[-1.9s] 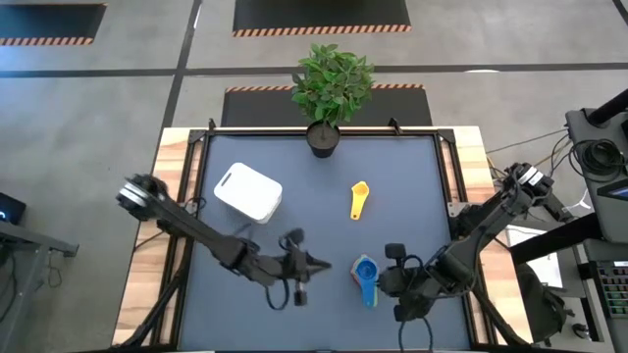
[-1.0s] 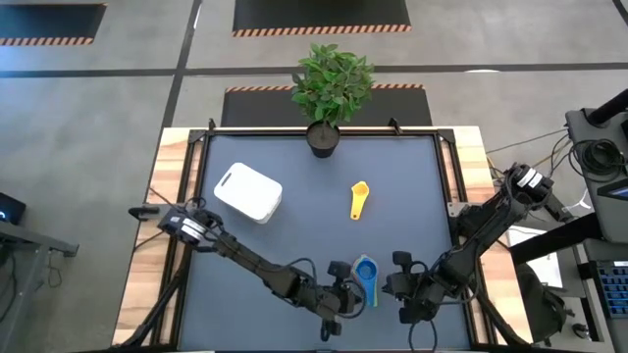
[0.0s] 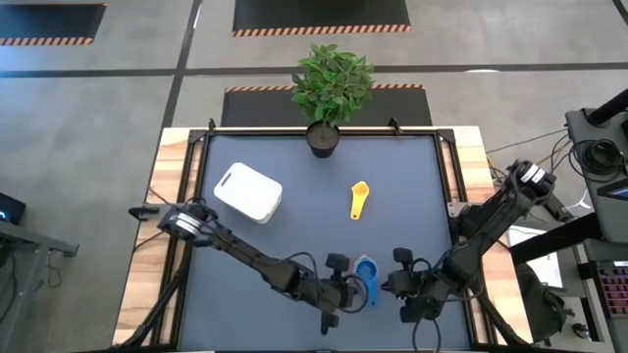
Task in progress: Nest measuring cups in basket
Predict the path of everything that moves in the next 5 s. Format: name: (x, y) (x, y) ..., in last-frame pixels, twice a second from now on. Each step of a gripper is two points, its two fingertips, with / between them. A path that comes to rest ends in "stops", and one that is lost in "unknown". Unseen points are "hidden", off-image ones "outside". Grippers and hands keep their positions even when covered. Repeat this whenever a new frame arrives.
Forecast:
robot's left gripper: (358, 290)/(358, 290) (336, 266)/(336, 266) (302, 234)/(302, 234) (285, 225)/(285, 225) stops
robot's right gripper: (382, 288)/(382, 288) (374, 256)/(374, 255) (358, 213)/(358, 212) (350, 208)/(351, 207) (355, 206)/(361, 203) (350, 203)/(365, 198) (353, 205)/(367, 201) (357, 205)/(364, 203) (357, 203)/(363, 201) (356, 204)/(359, 203) (355, 203)/(363, 200)

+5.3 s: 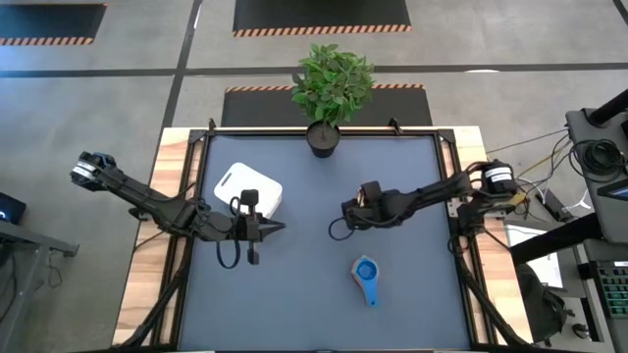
yellow measuring cup: hidden (364, 197) (361, 195) (361, 198) (362, 210) (365, 236) (368, 261) (370, 273) (371, 274) stops
robot's right gripper: (355, 198)/(371, 194) (357, 200)/(374, 196) (360, 199)/(367, 196) (360, 198)/(367, 196) (357, 216)/(364, 212) (358, 252)/(364, 247) (372, 275)/(379, 268) (374, 282)/(380, 275) (374, 288)/(383, 279) (390, 281)/(399, 272) (388, 290)/(388, 289)

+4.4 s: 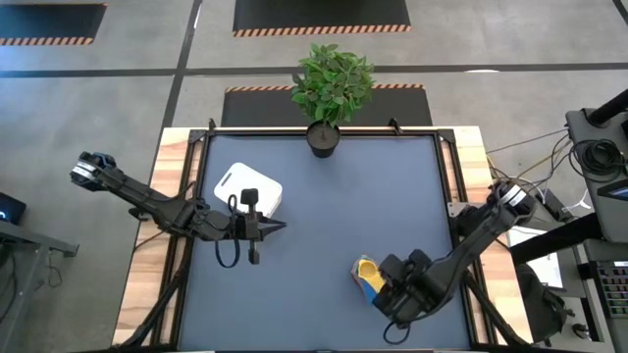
robot's left gripper: (287, 224)/(287, 224) (287, 224)/(287, 224) (287, 224)/(287, 224) (287, 224)/(287, 224) (287, 224)/(287, 224) (300, 228)/(300, 228) (326, 252)/(326, 252) (329, 259)/(329, 259) (353, 272)/(353, 278) (361, 268)/(356, 290) (367, 273)/(359, 293)
robot's right gripper: (385, 286)/(394, 275) (393, 283)/(393, 282) (387, 290)/(387, 290) (384, 293)/(384, 293) (376, 275)/(376, 275) (376, 254)/(376, 254) (380, 259)/(380, 258) (379, 269)/(377, 260) (382, 266)/(379, 252) (389, 260)/(385, 244) (388, 260)/(385, 244)

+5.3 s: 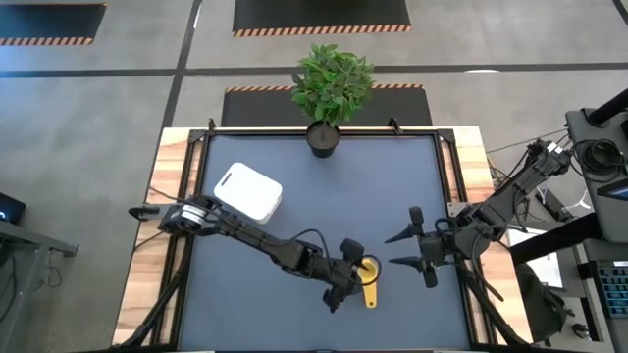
robot's left gripper: (367, 270)/(359, 289) (367, 270)/(358, 288) (367, 270)/(359, 286) (366, 270)/(359, 286) (365, 272)/(357, 287) (363, 271)/(355, 284) (361, 282)/(350, 291) (357, 278)/(346, 287) (364, 275)/(354, 284) stops

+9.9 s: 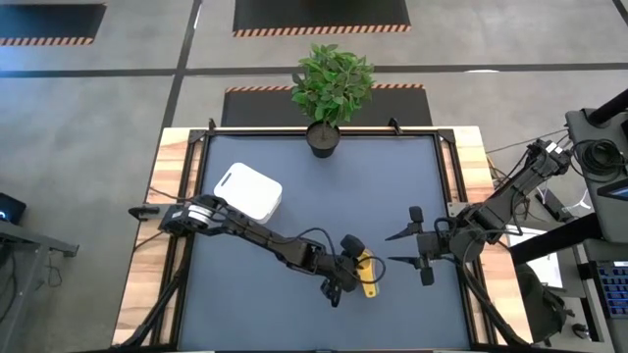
yellow measuring cup: (366, 271) (365, 270) (363, 266) (362, 265) (336, 230) (283, 198) (257, 186) (251, 188) (250, 191) stops
blue measuring cup: (367, 271) (366, 270) (364, 266) (363, 265) (338, 230) hidden hidden hidden hidden hidden hidden
teal measuring cup: (367, 269) (366, 268) (364, 264) (363, 263) (338, 229) (284, 196) (257, 184) (251, 187) (250, 190) stops
coral measuring cup: (366, 269) (365, 268) (363, 264) (362, 262) (337, 228) (283, 196) (256, 184) (250, 187) (249, 190) stops
robot's left gripper: (360, 267)/(357, 272) (360, 266)/(357, 271) (359, 263)/(356, 268) (357, 260)/(355, 265) (334, 230)/(332, 236) (278, 192)/(279, 198) (251, 186)/(253, 191) (248, 191)/(250, 196) (247, 195)/(250, 199) stops

